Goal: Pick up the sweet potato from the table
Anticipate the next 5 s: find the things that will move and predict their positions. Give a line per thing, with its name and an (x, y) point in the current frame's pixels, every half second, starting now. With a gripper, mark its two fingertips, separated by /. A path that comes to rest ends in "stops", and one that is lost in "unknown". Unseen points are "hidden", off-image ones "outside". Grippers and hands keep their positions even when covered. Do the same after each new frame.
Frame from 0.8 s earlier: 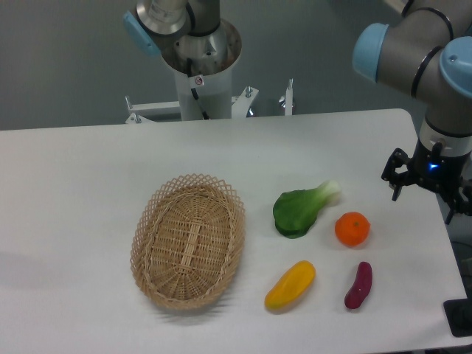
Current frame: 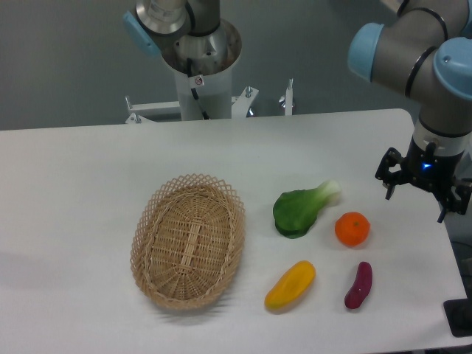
purple sweet potato: (359, 285) (359, 285) (359, 285) (359, 285) (359, 285) (359, 285) (359, 285) (359, 285) (362, 288) (366, 289) (367, 275)
gripper: (439, 217)/(391, 196) (430, 236)/(381, 217) (415, 259)/(369, 239) (396, 288)/(354, 266) (391, 301)/(350, 281) (387, 304)/(347, 284) (385, 303)/(346, 284) (383, 303)/(346, 285) (369, 299)/(359, 293) (371, 298)/(364, 294) (383, 291)/(375, 287)

